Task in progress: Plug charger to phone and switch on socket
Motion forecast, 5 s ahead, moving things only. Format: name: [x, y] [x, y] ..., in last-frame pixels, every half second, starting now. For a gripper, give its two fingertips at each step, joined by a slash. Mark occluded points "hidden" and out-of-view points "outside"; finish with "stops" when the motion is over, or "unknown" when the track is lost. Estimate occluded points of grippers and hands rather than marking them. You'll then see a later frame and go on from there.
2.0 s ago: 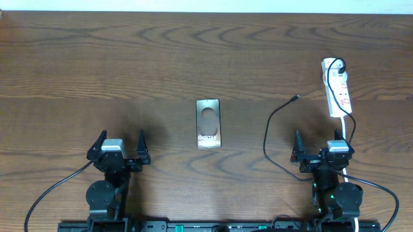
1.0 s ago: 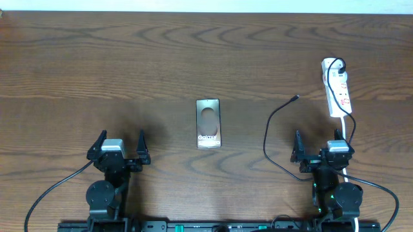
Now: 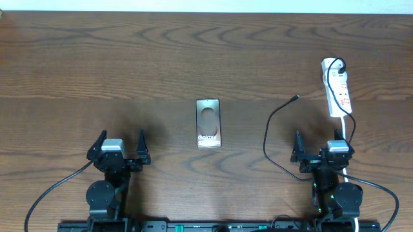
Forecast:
robot's left gripper: [107, 131]/[142, 131] [107, 131]/[142, 131] [107, 131]/[142, 131] [117, 130]/[151, 134] [125, 127]/[156, 131] [125, 108]/[155, 108] [123, 105]/[155, 104] [143, 105]/[177, 108] [174, 104]/[206, 111] [191, 109]/[221, 117] [194, 115]/[223, 116]

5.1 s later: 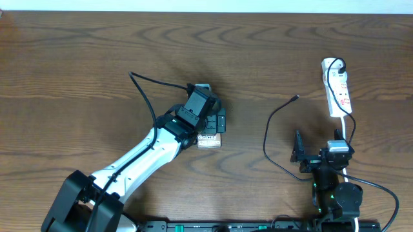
Galaxy smartphone: [208, 123] [208, 123] [208, 123] [208, 123] [208, 124] [205, 125] [199, 125] [189, 126] [181, 126] stops
robot's left gripper: [194, 115]/[223, 116] [193, 112]/[222, 113] [195, 112]/[224, 114] [194, 117]/[222, 119] [194, 118]/[222, 119] [191, 123]/[219, 125] [188, 127]/[212, 128] [170, 130]/[195, 123] [166, 136]/[194, 131] [164, 130]/[192, 127] [167, 124]/[195, 121]

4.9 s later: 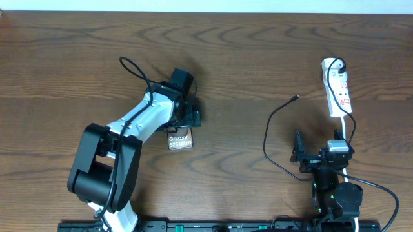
Galaxy smartphone: [179, 124] [179, 124] [179, 124] [179, 124] [178, 124] [180, 125] [184, 125] [188, 126] [203, 124] [223, 110] [231, 96]
robot's left gripper: [167, 124]/[195, 121] [167, 124]/[195, 122] [167, 124]/[195, 121] [166, 126]/[193, 124] [168, 126]/[190, 124] [168, 125]/[190, 124] [171, 127]/[192, 125] [181, 129]/[202, 126] [197, 128]/[216, 124] [218, 113]/[232, 107] [227, 101]/[236, 90]

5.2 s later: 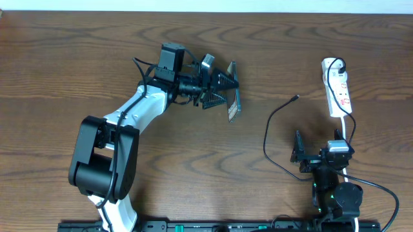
Galaxy smartphone: [234, 92] [235, 90] [235, 90] [235, 90] [235, 91] [236, 90] [236, 83] [230, 78] [223, 74] [217, 70] [217, 70]
robot's left gripper: [230, 97]/[238, 85] [231, 98]/[238, 79] [230, 98]/[237, 78] [231, 99]/[237, 78] [231, 99]/[238, 79] [232, 97]/[239, 81] [233, 87]/[240, 74] [224, 81]/[230, 68] [215, 76]/[220, 62] stops

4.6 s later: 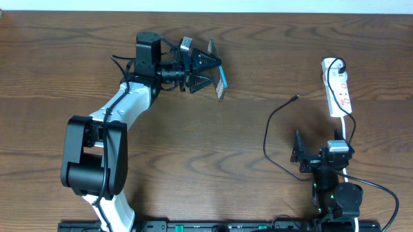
robot's right gripper: [297, 132]/[333, 131] [289, 133]/[318, 131] [280, 138]/[296, 136] [276, 150]/[299, 146] [285, 152]/[315, 148] [266, 151]/[289, 136] [260, 134]/[282, 114] [229, 123]/[254, 106] [216, 104]/[248, 89] [214, 91]/[246, 79] [210, 85]/[235, 77]

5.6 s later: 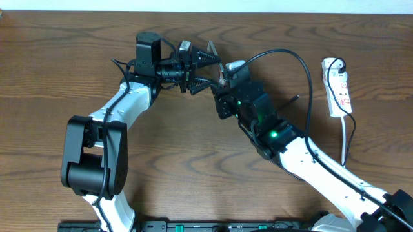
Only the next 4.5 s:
Galaxy smartphone: [217, 70] [217, 70] [216, 70] [216, 71] [249, 80] [275, 105] [291, 123] [271, 110] [249, 105] [240, 106]
robot's left gripper: [215, 78]/[219, 60] [215, 78]/[219, 60] [215, 78]/[219, 59] [214, 81]/[220, 57] [220, 67]/[223, 54] [221, 61]/[222, 55] [213, 74]/[223, 66] [150, 126]/[178, 108] [146, 122]/[174, 105] [200, 120]/[221, 114]
robot's right gripper: [212, 86]/[227, 81] [216, 85]/[222, 83] [221, 83]/[221, 83] [221, 84]/[221, 84] [253, 95]/[253, 95] [302, 129]/[302, 129] [296, 141]/[296, 141] [285, 122]/[285, 122] [258, 123]/[258, 123] [250, 124]/[250, 124]

